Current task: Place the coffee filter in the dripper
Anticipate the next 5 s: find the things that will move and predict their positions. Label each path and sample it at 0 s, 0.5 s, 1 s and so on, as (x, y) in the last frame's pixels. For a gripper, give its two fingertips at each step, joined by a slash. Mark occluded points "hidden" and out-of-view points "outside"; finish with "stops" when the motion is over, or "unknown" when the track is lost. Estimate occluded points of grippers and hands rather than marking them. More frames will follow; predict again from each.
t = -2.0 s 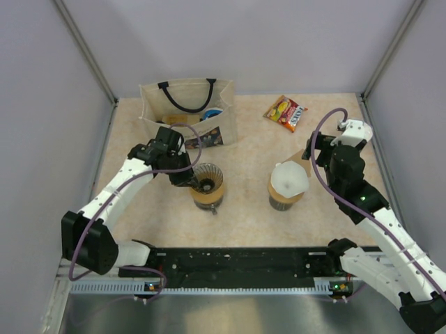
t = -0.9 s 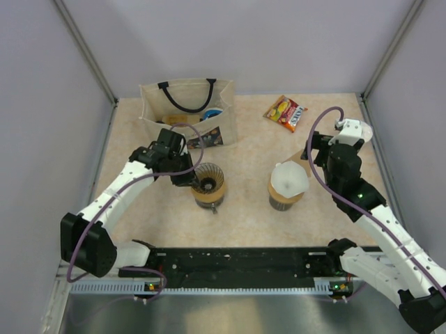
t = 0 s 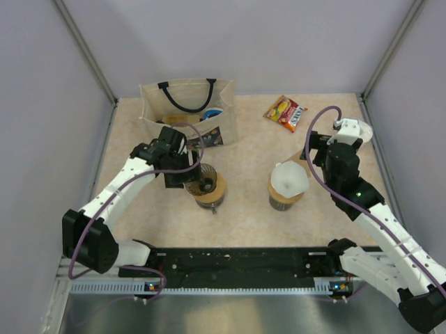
brown paper coffee filter: (298, 164) (298, 164) (298, 164) (298, 164) (298, 164) (298, 164) (298, 164) (298, 164) (298, 164) (297, 165) (282, 140)
robot's left gripper: (184, 187)/(204, 182) (188, 185)/(210, 181) (188, 182)/(211, 179) (189, 180)/(213, 178) (186, 172)/(210, 169) (178, 152)/(203, 149) (168, 153)/(193, 148) (167, 154)/(192, 149) (165, 155)/(191, 150) (165, 155)/(190, 150) (187, 149)/(211, 149)
robot's right gripper: (308, 141)/(337, 145) (308, 141)/(337, 145) (308, 141)/(337, 145) (308, 141)/(337, 145) (310, 138)/(339, 144) (312, 148)/(336, 157) (305, 164)/(322, 172) (303, 165)/(315, 170) (305, 166)/(310, 168) (306, 166)/(307, 166) (307, 126)/(308, 126)

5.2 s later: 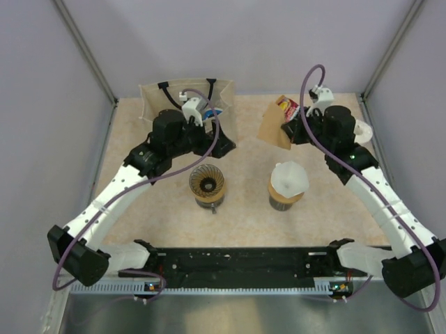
brown paper coffee filter: (275, 127) (255, 131) (250, 137) (249, 158) (247, 162) (246, 161) (246, 158) stops
robot's left gripper: (215, 141)/(235, 145) (238, 137)/(252, 142) (252, 142)/(252, 142) (246, 164)/(246, 164) (244, 164)/(244, 164) (244, 161)/(244, 161) (243, 161)/(243, 161) (242, 160)/(242, 160) stops
robot's right gripper: (283, 125)/(283, 125) (260, 130)/(260, 130) (258, 140)/(268, 135) (272, 141)/(293, 133) (257, 161)/(271, 146) (257, 164)/(270, 147) (262, 157)/(279, 143) (261, 157)/(279, 144) (258, 159)/(275, 146) (262, 157)/(279, 145) (259, 162)/(274, 149)

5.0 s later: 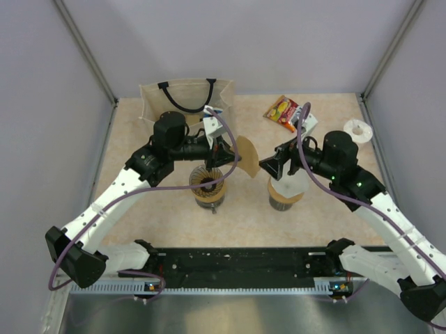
brown paper coffee filter: (245, 157) (244, 154) (242, 158) (242, 159) (242, 156) (241, 152) (240, 147) (238, 145) (242, 153) (246, 161) (247, 163)
robot's left gripper: (241, 157)/(241, 157) (240, 157)/(240, 157) (240, 163)/(240, 163) (239, 164)/(239, 164) (239, 159)/(239, 159) (239, 151)/(239, 151) (242, 151)/(242, 151) (238, 147)/(238, 147) (243, 162)/(243, 162) (244, 166)/(244, 166) (244, 167)/(244, 167)
robot's right gripper: (258, 162)/(274, 149) (262, 162)/(274, 150) (258, 163)/(263, 157) (258, 167)/(259, 165) (257, 170)/(257, 169) (257, 156)/(257, 156) (250, 152)/(251, 152) (245, 156)/(245, 156) (252, 153)/(252, 153) (257, 152)/(257, 152) (258, 152)/(259, 151)

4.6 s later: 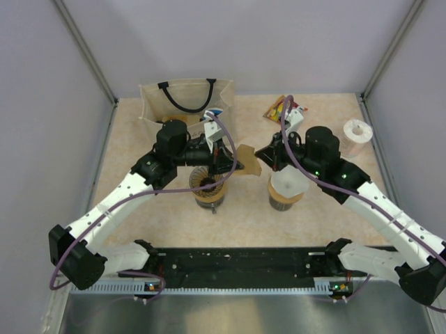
brown paper coffee filter: (246, 161) (247, 164) (245, 164) (245, 164) (245, 164) (244, 165) (244, 168) (244, 169) (251, 144) (254, 132) (253, 134)
robot's left gripper: (244, 166)/(244, 166) (243, 168)/(243, 168) (240, 168)/(240, 168) (241, 167)/(241, 167) (241, 168)/(241, 168) (241, 169)/(241, 169) (241, 171)/(241, 171) (241, 173)/(241, 173) (224, 136)/(240, 155) (240, 134)/(257, 140) (253, 137)/(264, 142)
robot's right gripper: (256, 153)/(256, 152) (260, 152)/(264, 150) (266, 168)/(279, 157) (259, 174)/(270, 162) (260, 174)/(271, 162) (261, 172)/(273, 160) (250, 175)/(258, 162) (248, 172)/(248, 172) (261, 147)/(262, 147) (255, 141)/(255, 141) (247, 144)/(248, 144)

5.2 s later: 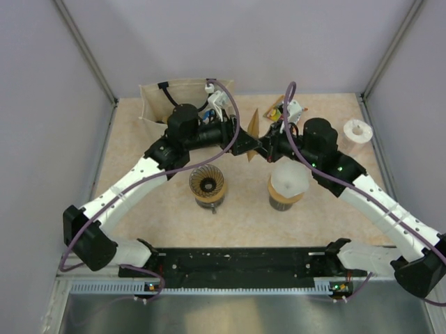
brown paper coffee filter: (253, 135) (252, 134) (249, 132) (246, 131) (238, 130) (244, 128) (248, 130) (248, 130) (246, 129) (249, 135) (250, 140)
robot's left gripper: (253, 137)/(262, 143) (250, 139)/(256, 143) (236, 134)/(236, 134) (229, 132)/(229, 132) (233, 134)/(233, 134) (239, 132)/(239, 132) (241, 134)/(241, 134) (236, 131)/(236, 131) (228, 130)/(228, 130) (228, 136)/(243, 139) (232, 137)/(247, 139)
robot's right gripper: (249, 144)/(249, 144) (250, 144)/(250, 144) (256, 140)/(257, 140) (256, 140)/(257, 140) (248, 139)/(262, 135) (244, 133)/(259, 130) (247, 128)/(258, 127) (254, 128)/(255, 128) (257, 125)/(258, 125) (251, 134)/(251, 133) (250, 135)/(250, 135)

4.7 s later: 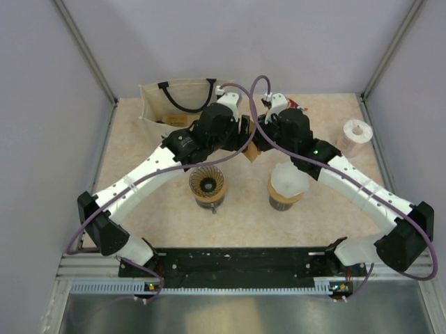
brown paper coffee filter: (250, 141) (250, 139) (250, 139) (249, 144) (248, 150) (247, 151) (242, 156) (227, 163) (210, 172) (207, 177) (207, 178)
robot's left gripper: (231, 136)/(249, 140) (235, 137)/(242, 138) (233, 137)/(234, 138) (235, 149)/(236, 149) (232, 151)/(236, 153) (229, 153)/(233, 154) (229, 156)/(229, 156) (215, 158)/(215, 158) (199, 174)/(199, 174) (197, 180)/(197, 180) (196, 178)/(196, 178)
robot's right gripper: (249, 135)/(250, 135) (248, 136)/(249, 136) (256, 138)/(257, 138) (258, 144)/(258, 143) (258, 147)/(258, 147) (259, 148)/(259, 148) (252, 151)/(261, 144) (256, 147)/(278, 132) (259, 144)/(283, 133) (261, 142)/(286, 132) (263, 141)/(288, 131)

